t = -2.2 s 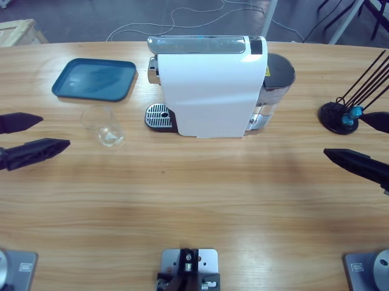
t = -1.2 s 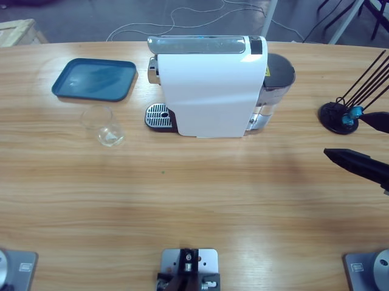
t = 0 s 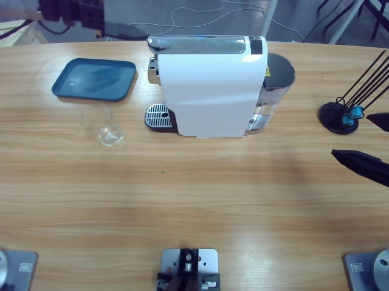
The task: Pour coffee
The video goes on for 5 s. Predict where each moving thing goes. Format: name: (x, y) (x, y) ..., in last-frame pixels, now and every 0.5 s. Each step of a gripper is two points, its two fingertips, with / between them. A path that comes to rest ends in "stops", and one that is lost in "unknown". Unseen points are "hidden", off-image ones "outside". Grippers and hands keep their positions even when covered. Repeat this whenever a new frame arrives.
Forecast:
chrome coffee machine lever: (196, 45) (196, 45) (196, 45) (209, 39) (242, 23) stops
blue coffee capsule: (356, 112) (356, 112) (356, 112) (356, 112) (356, 112) (356, 112) (356, 112) (356, 112) (356, 112) (356, 112) (363, 106)
left gripper: (152, 0)/(150, 36) (159, 2)/(152, 37) (157, 8)/(153, 41) (162, 13)/(159, 43) outside outside (21, 92)/(57, 102) (20, 90)/(55, 99) (19, 90)/(54, 97) (18, 86)/(53, 94) (17, 81)/(53, 90)
right gripper: (366, 117)/(331, 152) (367, 116)/(332, 151) (368, 116)/(334, 151) (369, 115)/(334, 151) (370, 115)/(336, 150) outside (359, 90)/(356, 96) (349, 103)/(345, 110) (346, 106)/(343, 112) (349, 107)/(347, 114) (357, 101)/(355, 109)

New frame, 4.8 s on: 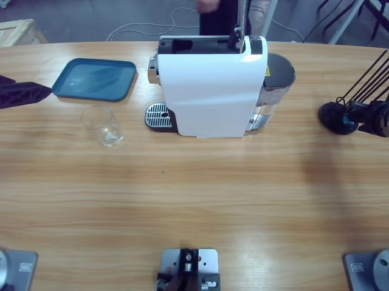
blue coffee capsule: (356, 112) (373, 96) hidden hidden hidden (161, 30) (168, 35) (177, 41) hidden hidden hidden
left gripper: (16, 81)/(52, 90) (17, 81)/(53, 90) (12, 80)/(47, 89) (11, 81)/(46, 91) (11, 83)/(46, 94) (10, 85)/(46, 97) (10, 85)/(45, 98) (10, 85)/(45, 98) (10, 87)/(45, 101) (14, 89)/(47, 103) (14, 89)/(47, 103)
right gripper: (349, 107)/(347, 115) (369, 92)/(366, 101) outside outside outside (170, 23)/(167, 40) (175, 28)/(173, 44) (181, 35)/(181, 49) (169, 32)/(165, 51) outside outside

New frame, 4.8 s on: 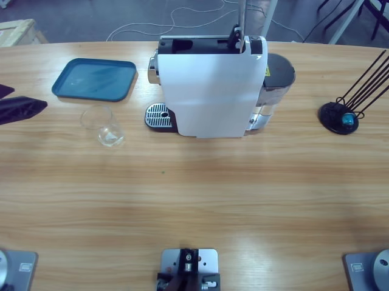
chrome coffee machine lever: (242, 23) (240, 23) (233, 23) (219, 23) (206, 29) (199, 36) hidden (196, 45) stops
clear glass cup: (103, 126) (103, 126) (103, 126) (103, 126) (103, 126) (103, 126) (103, 126) (103, 126) (103, 125) (101, 121) (114, 121)
left gripper: (15, 90)/(48, 104) (14, 88)/(47, 102) (14, 89)/(47, 103) (15, 91)/(48, 105) (16, 91)/(48, 106) (16, 92)/(48, 107) (13, 92)/(46, 107) (20, 99)/(53, 113) (62, 125)/(93, 138) (93, 115)/(123, 125) (110, 110)/(135, 119)
right gripper: outside outside outside (193, 0)/(191, 3) (181, 10)/(180, 16) (167, 27)/(165, 36) (172, 31)/(175, 40) (196, 2)/(219, 10) outside (388, 72)/(379, 87) (387, 56)/(363, 72)

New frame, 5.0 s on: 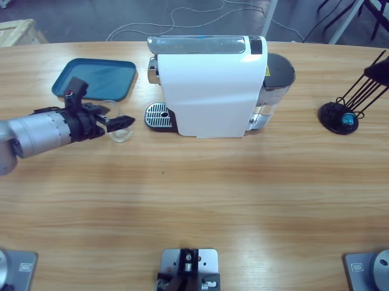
clear glass cup: (114, 121) (139, 91) (145, 96) (150, 100) (150, 102) stops
left gripper: (110, 110)/(135, 119) (135, 79)/(160, 92) (141, 83)/(165, 97) (146, 86)/(170, 102) (135, 89)/(161, 105) (104, 93)/(133, 113) (39, 104)/(71, 128) (32, 107)/(64, 131) stops
right gripper: (387, 56)/(363, 72) (384, 61)/(360, 76) (386, 59)/(369, 72) (388, 59)/(374, 71) (387, 65)/(368, 79) (387, 69)/(364, 85) outside (249, 0)/(257, 29) (247, 0)/(256, 34) (245, 1)/(258, 37) (242, 26)/(275, 29)

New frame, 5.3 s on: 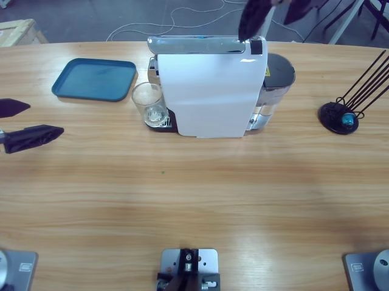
right gripper: (240, 41)/(285, 24) (243, 27)/(274, 24) (246, 12)/(263, 25) (248, 0)/(255, 25) (246, 0)/(256, 27) (242, 1)/(256, 31) (234, 4)/(253, 38) (245, 5)/(260, 24) (244, 28)/(295, 8) (278, 38)/(303, 31) (362, 49)/(322, 75)

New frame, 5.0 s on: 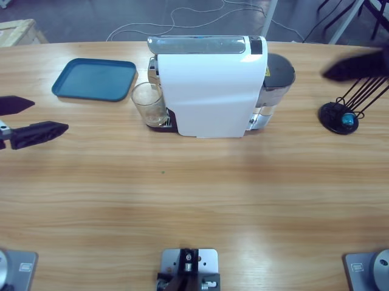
left gripper: (35, 103)/(69, 126) (39, 99)/(73, 122) (44, 101)/(77, 124) (46, 100)/(78, 123) (47, 100)/(80, 123) (48, 99)/(81, 122) (48, 99)/(81, 122) (48, 99)/(81, 122) (72, 97)/(104, 121) (126, 90)/(153, 113) (143, 85)/(167, 107)
right gripper: (362, 49)/(322, 75) (370, 119)/(335, 146) (371, 118)/(336, 144) (370, 118)/(335, 144) (369, 118)/(334, 144) (368, 118)/(333, 144) (368, 117)/(333, 143) (368, 117)/(333, 143) (365, 118)/(329, 144) stops

